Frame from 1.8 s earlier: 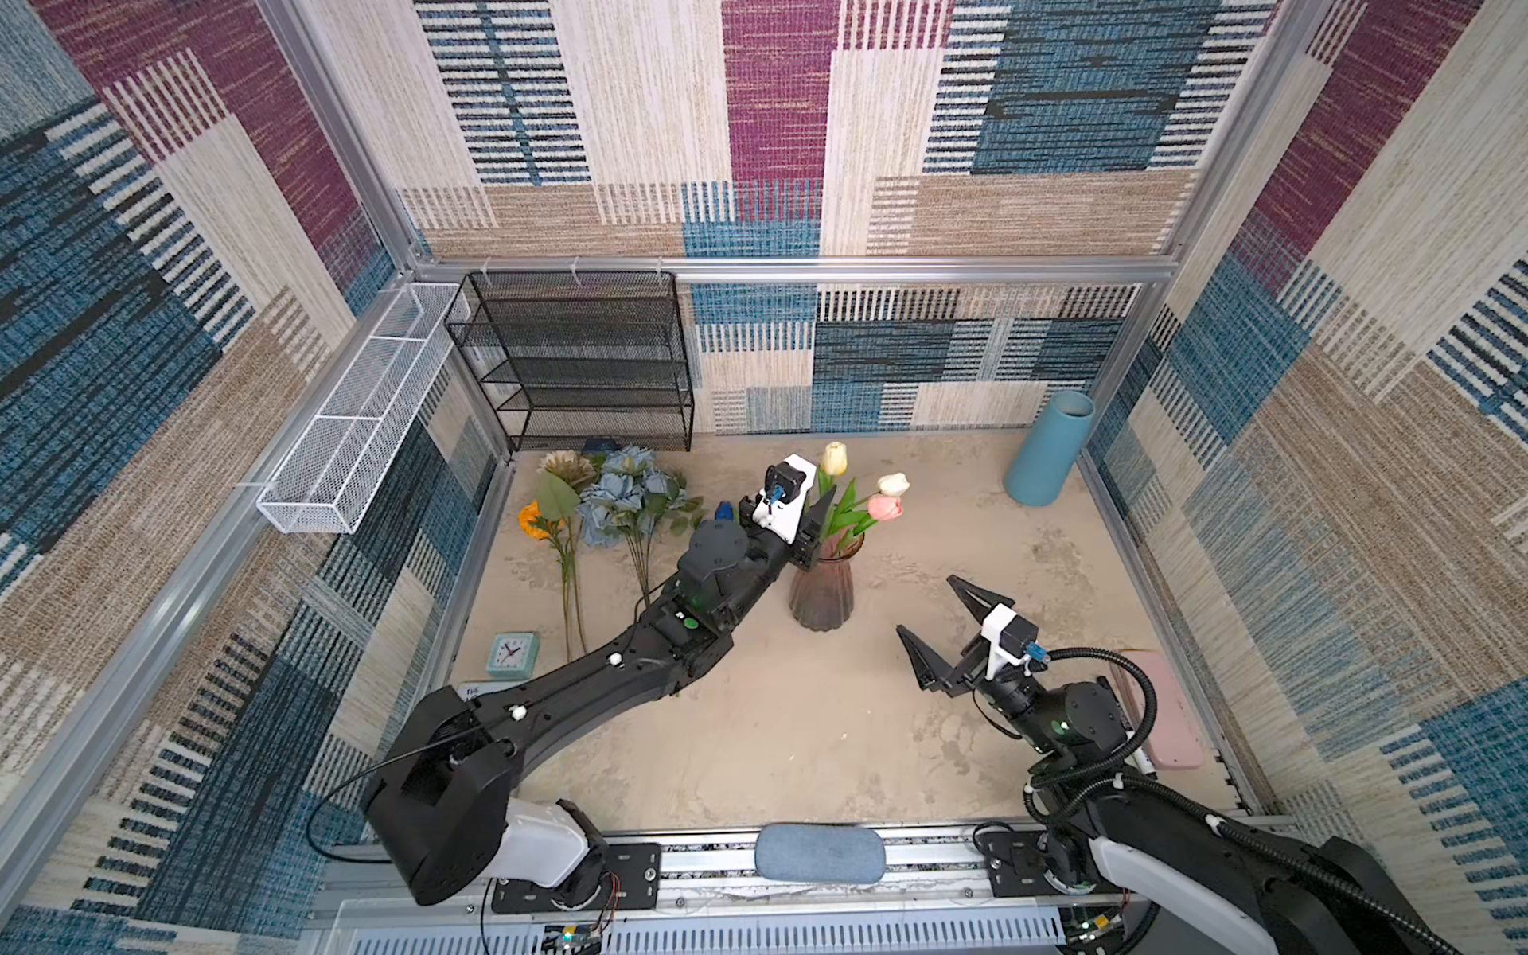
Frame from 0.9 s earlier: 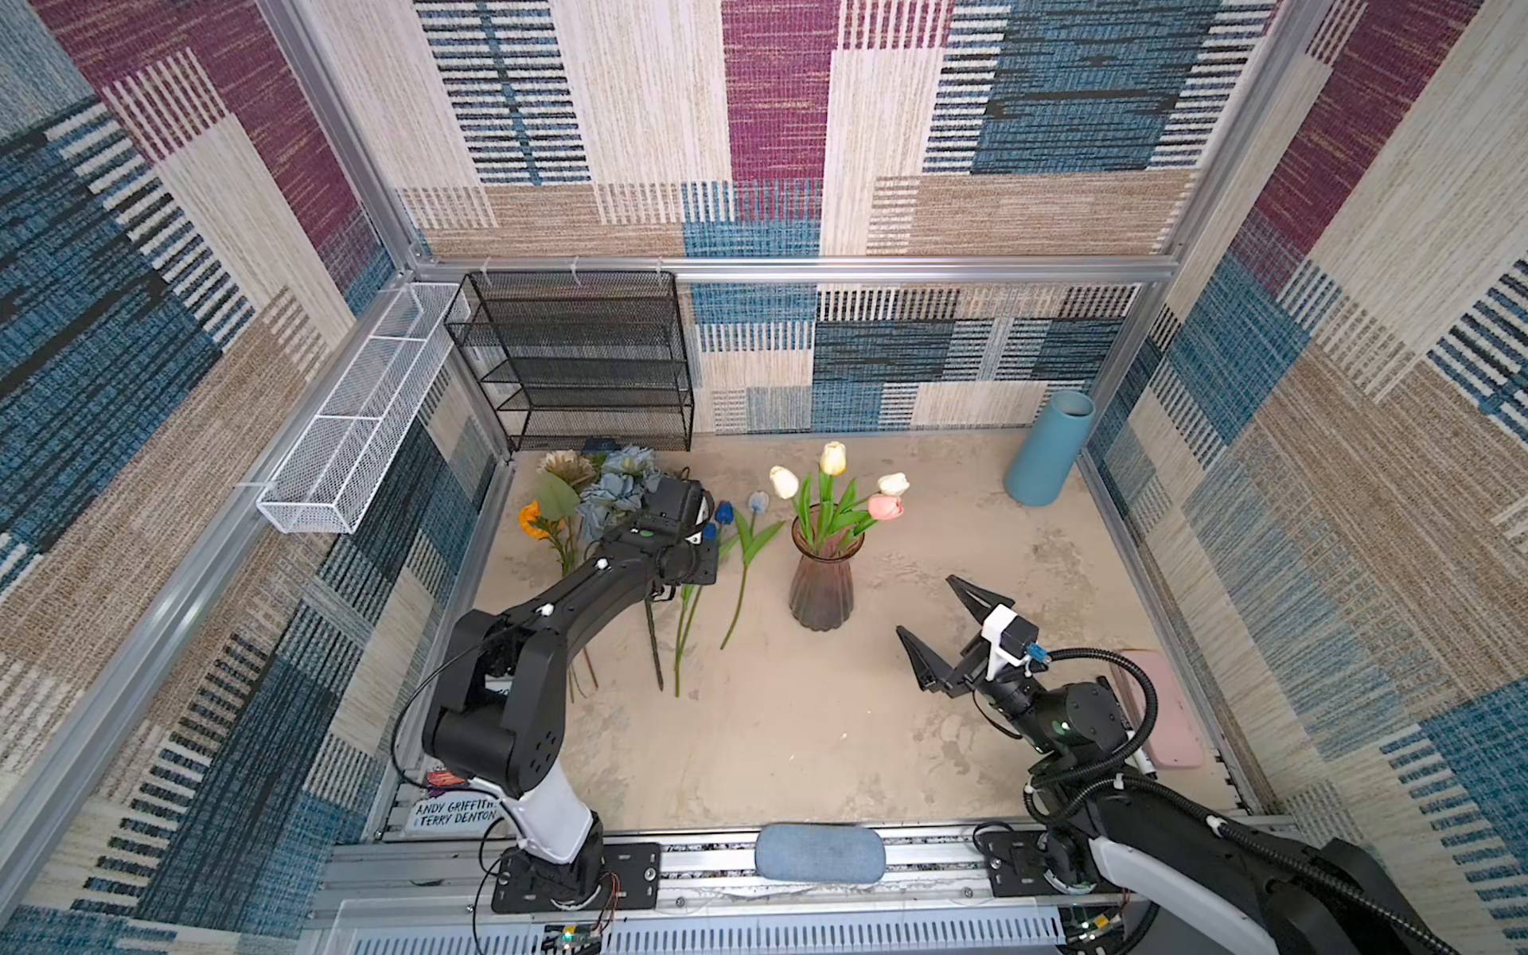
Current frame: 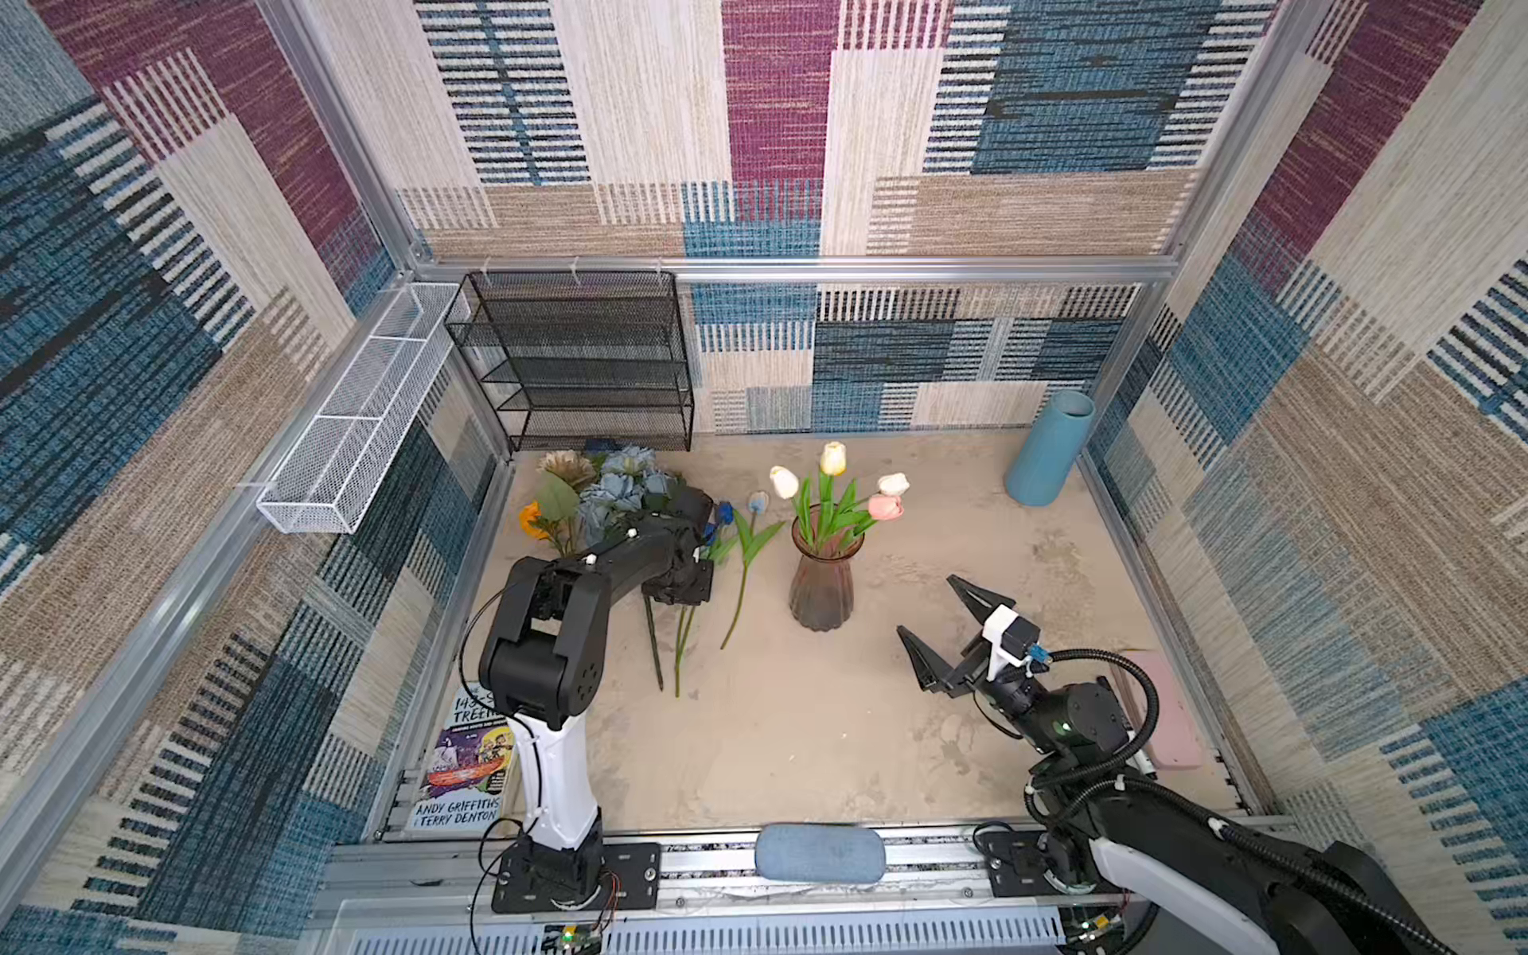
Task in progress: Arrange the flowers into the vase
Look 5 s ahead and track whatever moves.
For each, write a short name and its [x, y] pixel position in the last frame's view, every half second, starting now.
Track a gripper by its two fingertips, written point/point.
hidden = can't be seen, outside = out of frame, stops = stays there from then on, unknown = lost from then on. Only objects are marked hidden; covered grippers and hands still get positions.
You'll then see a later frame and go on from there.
blue tulip: [692, 602] [692, 598] [688, 572] [700, 506] [805, 466] [828, 452] [834, 463] [826, 497] [814, 534] [808, 545] [805, 549]
left gripper: [678, 590]/[707, 594] [685, 588]/[700, 591] [681, 568]/[690, 571] [692, 504]/[702, 506] [802, 468]/[809, 473] [826, 449]/[835, 454] [828, 460]/[838, 464] [808, 482]/[828, 490] [775, 497]/[816, 514] [705, 518]/[747, 530] [661, 543]/[701, 547]

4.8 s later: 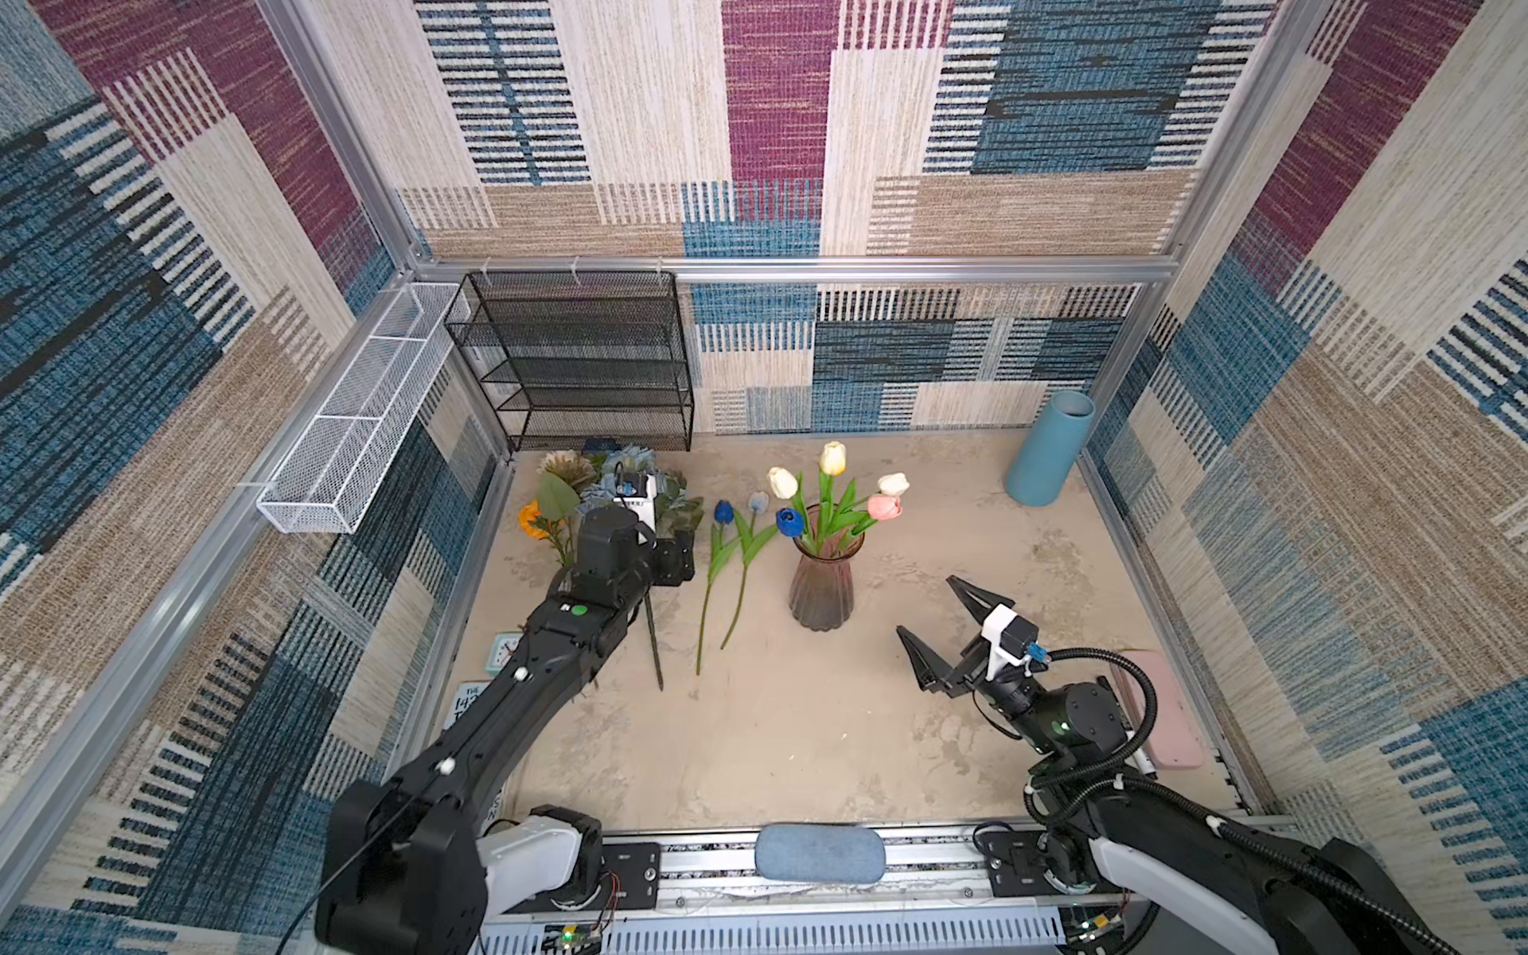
blue tulip: [714, 580] [714, 580] [714, 580] [711, 574] [703, 534] [726, 472] [814, 460] [848, 443] [846, 452] stops
left gripper: [652, 532]/[692, 537] [679, 564]/[718, 567] [693, 577]/[720, 579] [702, 576]/[712, 578] [697, 544]/[707, 547] [723, 493]/[732, 497] [811, 484]/[817, 491] [841, 460]/[849, 466] [837, 466]/[847, 471] stops

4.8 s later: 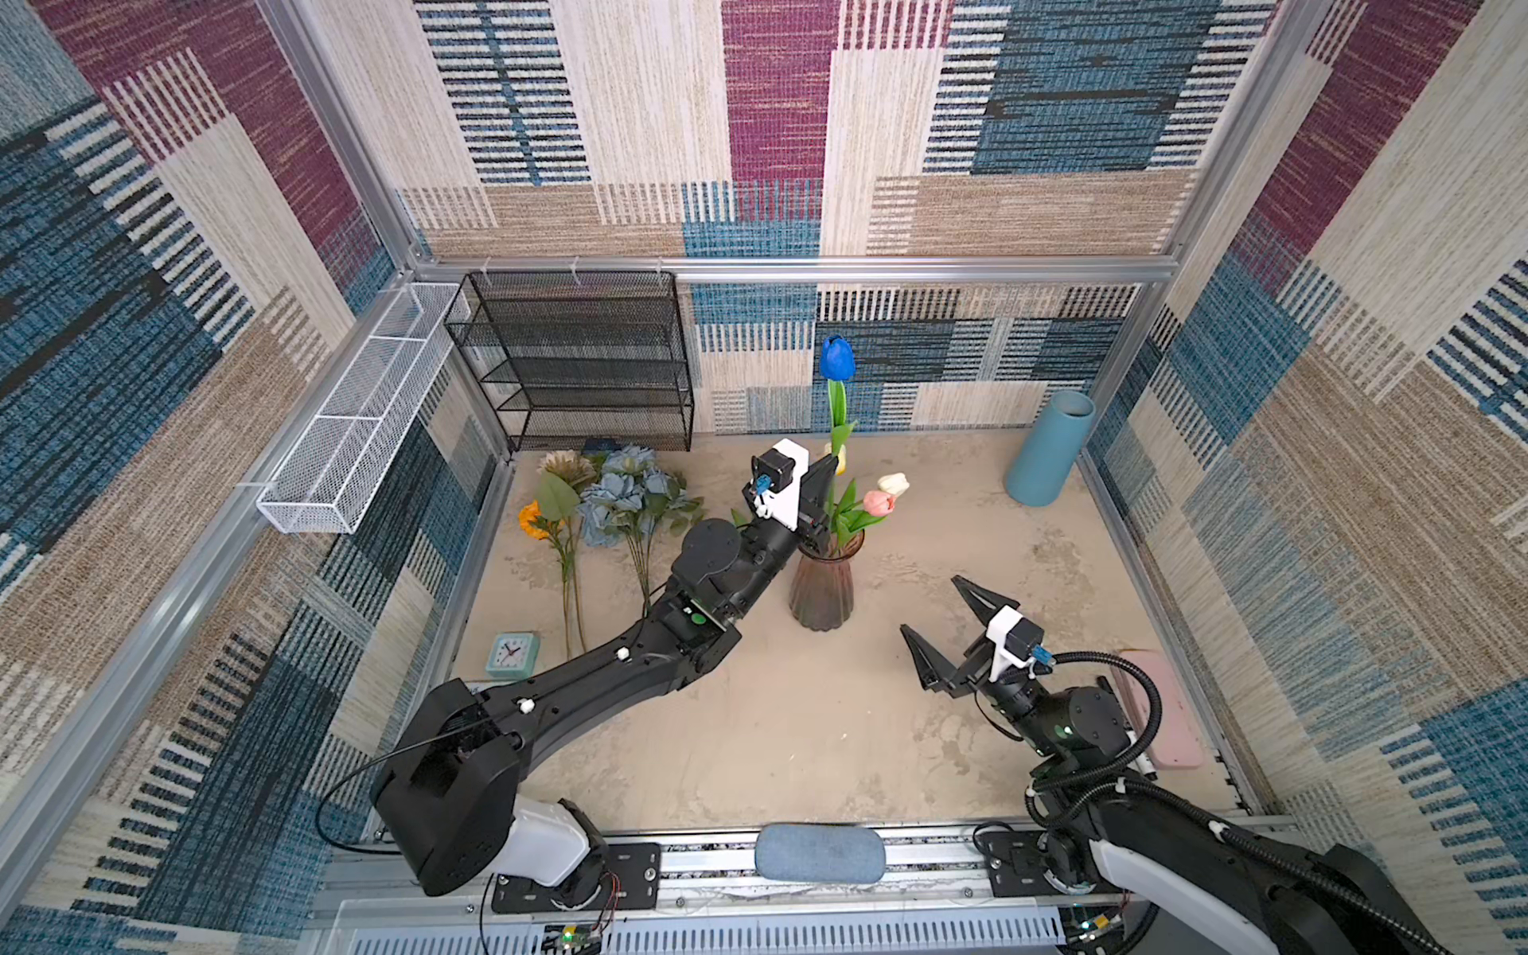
blue tulip: [836, 442] [833, 455] [824, 487] [827, 489] [844, 483] [836, 525] stops
left gripper: [831, 456]/[838, 461] [828, 472]/[835, 477] [823, 489]/[832, 493] [825, 484]/[835, 489] [836, 494]/[845, 499] [784, 489]/[816, 501] [667, 479]/[713, 484] [698, 535]/[733, 540] [724, 568]/[747, 572] [733, 561]/[743, 563] [717, 561]/[727, 563]

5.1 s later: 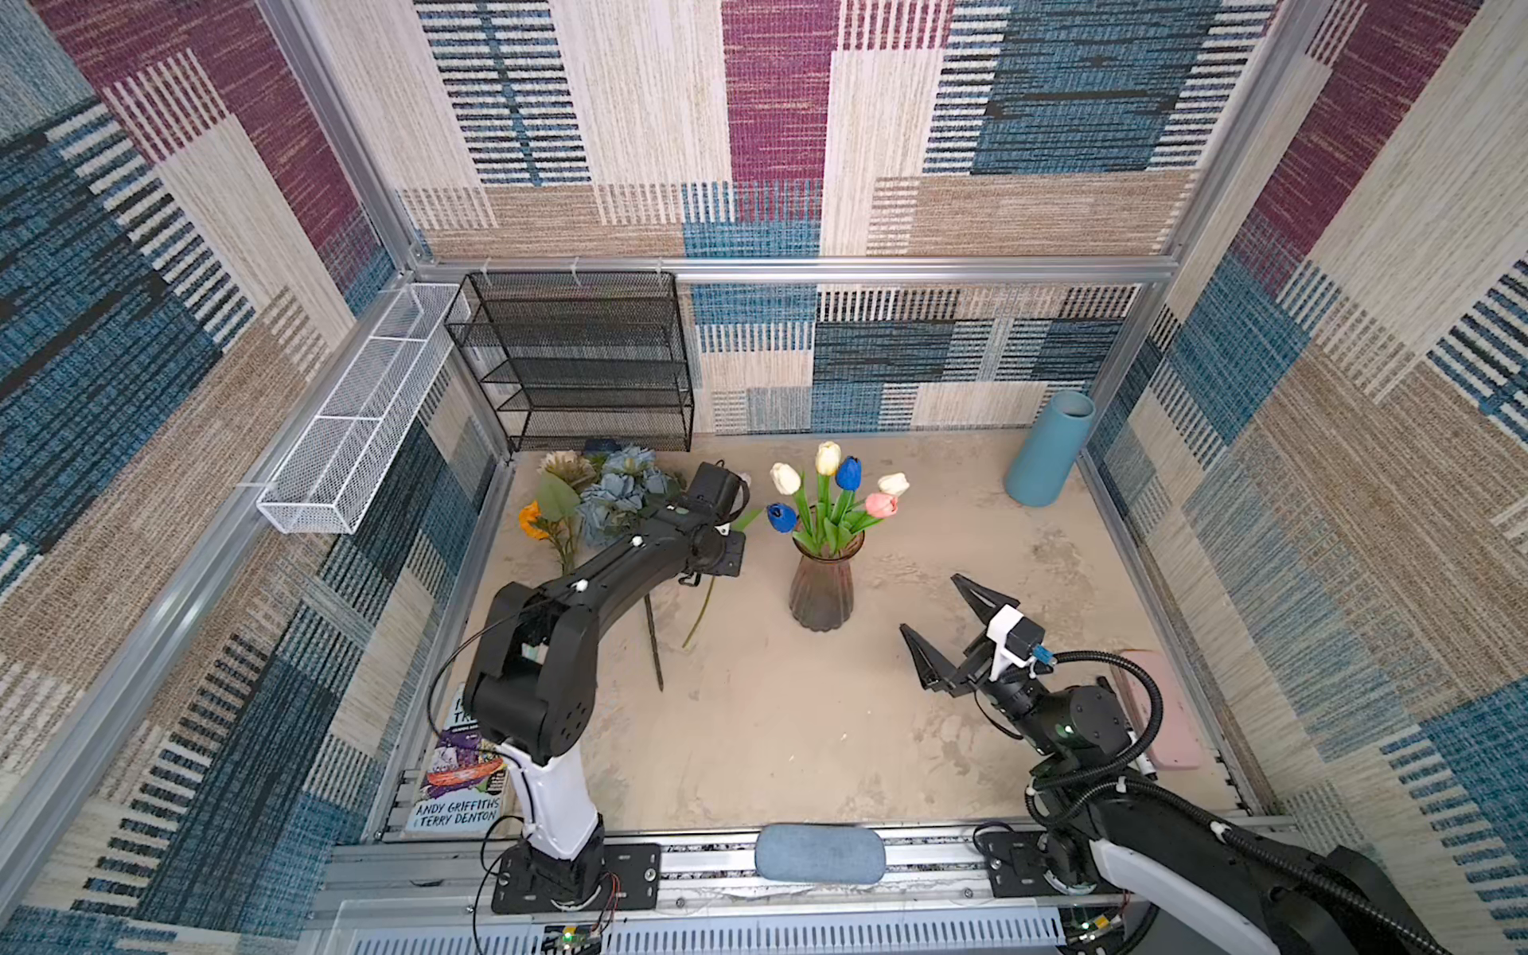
bluish white tulip: [719, 554] [678, 498] [729, 502] [817, 469] [826, 460] [828, 473] [827, 482] [826, 491] [826, 497] [826, 535] [812, 544]
left gripper: [714, 561]/[723, 563] [676, 536]/[685, 539] [730, 531]/[738, 537] [815, 486]/[820, 493] [825, 468]/[832, 476] [827, 479]/[835, 486] [825, 487]/[832, 494] [824, 497]/[831, 503] [824, 504]/[831, 509] [793, 509]/[828, 528] [759, 516]/[814, 544]

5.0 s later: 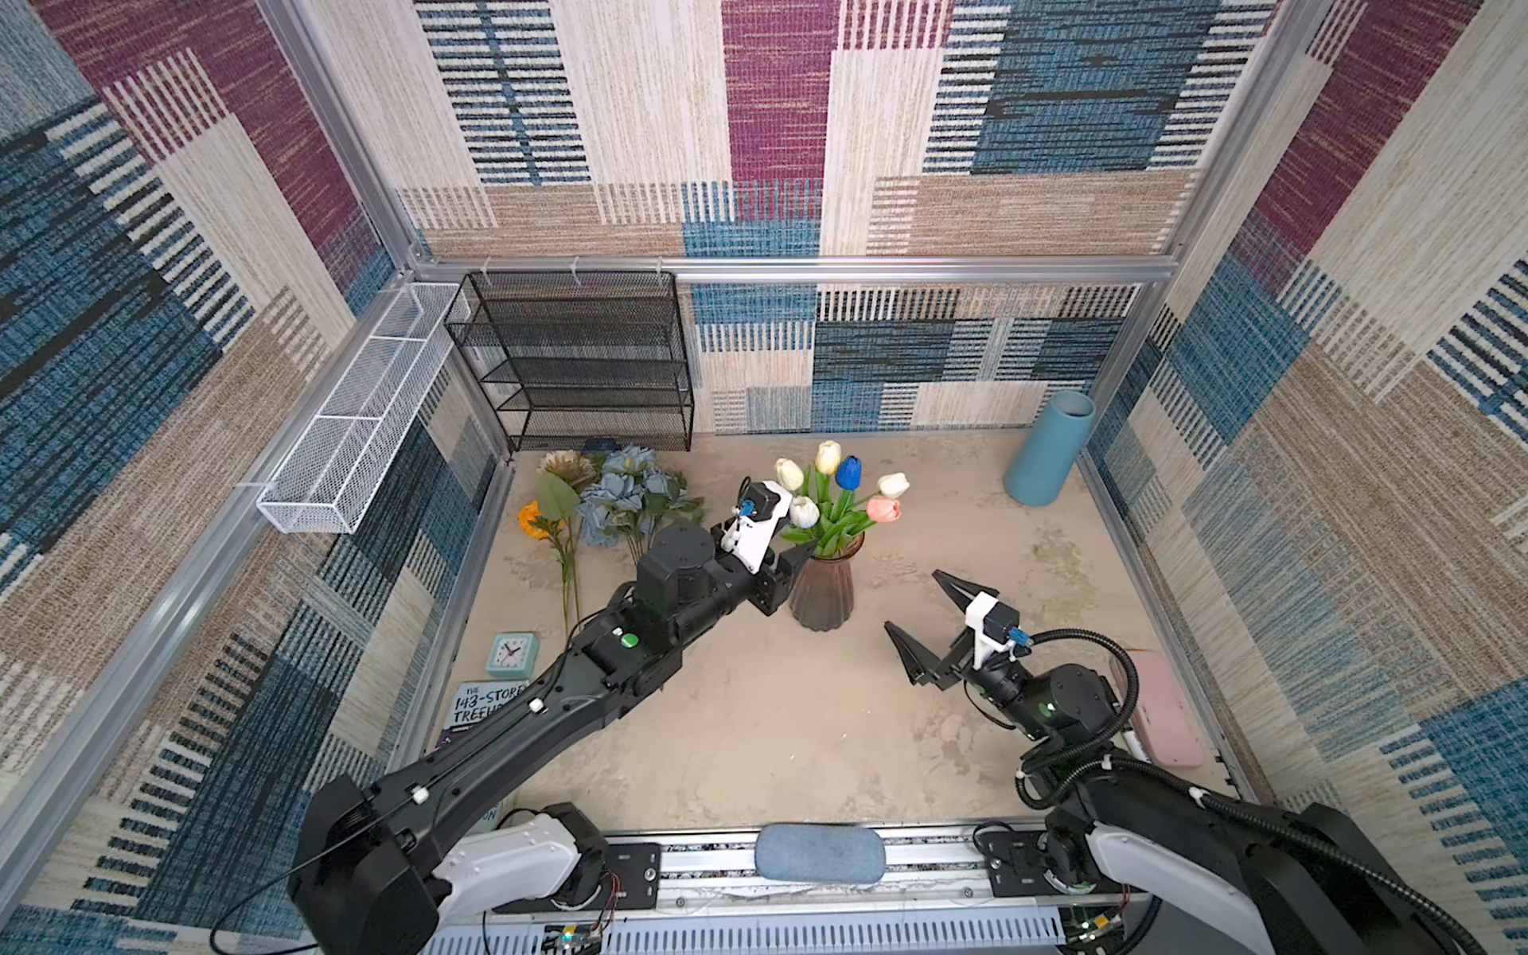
pale yellow tulip: [824, 520] [824, 520] [824, 520] [825, 519] [827, 508] [809, 463] [793, 392] stops
blue tulip: [800, 544] [800, 544] [800, 544] [800, 542] [799, 527] [783, 485] [769, 413] [762, 406] stops
blue tulip: [836, 525] [836, 525] [836, 525] [836, 524] [837, 515] [819, 470] [802, 399] stops
bluish white tulip: [812, 544] [812, 544] [812, 544] [812, 542] [811, 529] [795, 485] [781, 413] [771, 406] stops
pink tulip: [852, 542] [852, 542] [852, 542] [852, 541] [849, 532] [833, 485] [812, 411] stops
white tulip: [857, 528] [857, 528] [857, 528] [857, 527] [858, 522] [840, 477] [821, 408] stops
cream tulip: [805, 528] [805, 528] [805, 528] [805, 526] [806, 513] [790, 468] [776, 396] stops
brown ribbed glass vase: [824, 578] [824, 578] [824, 578] [823, 577] [820, 570] [807, 525] [793, 451] stops
left gripper: [759, 516]/[814, 544] [721, 563]/[784, 600] [701, 588]/[767, 621] [694, 582]/[761, 612] [692, 577]/[759, 606] [683, 568]/[752, 594] [678, 561]/[747, 585] [680, 559]/[750, 583] [679, 554]/[750, 576] [733, 510]/[797, 541] [831, 472]/[881, 513]
right gripper: [883, 621]/[931, 571] [843, 590]/[889, 544] [810, 579]/[859, 540] [795, 563]/[846, 532] [794, 546]/[837, 525] [781, 499]/[821, 477] [769, 423]/[807, 406] [759, 418]/[800, 401] [769, 437]/[808, 406] [863, 431]/[911, 403] [1003, 417]/[1050, 398]

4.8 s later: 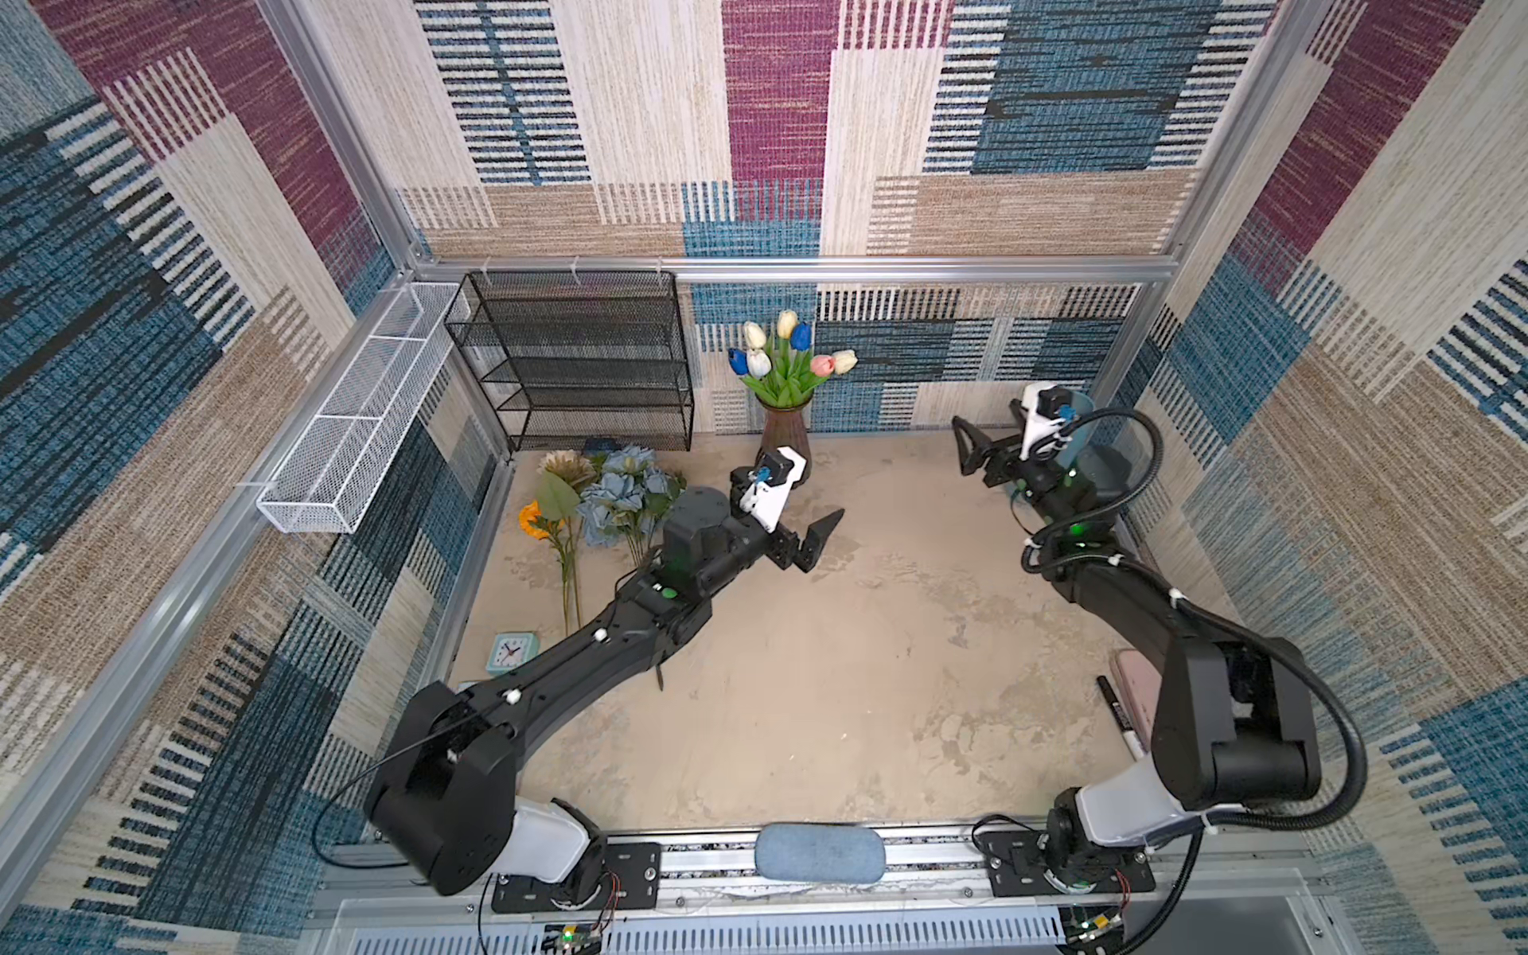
teal ceramic vase: [1048, 449] [1048, 449] [1048, 449] [1046, 447] [1043, 444] [1034, 451] [969, 489] [847, 548] [794, 601] stops
left gripper: [788, 468]/[845, 509] [895, 477]/[936, 520] [897, 483]/[939, 526] [898, 485]/[941, 528] [898, 485]/[941, 528] [891, 486]/[935, 529] [839, 496]/[889, 536] [717, 530]/[777, 556] [634, 573]/[692, 577] [627, 571]/[678, 573] [616, 553]/[664, 553]
right gripper: [953, 418]/[1010, 399] [1079, 415]/[1110, 396] [1054, 426]/[1093, 400] [1038, 425]/[1082, 400] [1031, 418]/[1077, 399] [1022, 427]/[1068, 405] [958, 467]/[1003, 441] [829, 537]/[870, 499] [772, 591]/[803, 549] [773, 587]/[802, 538] [781, 581]/[806, 516]

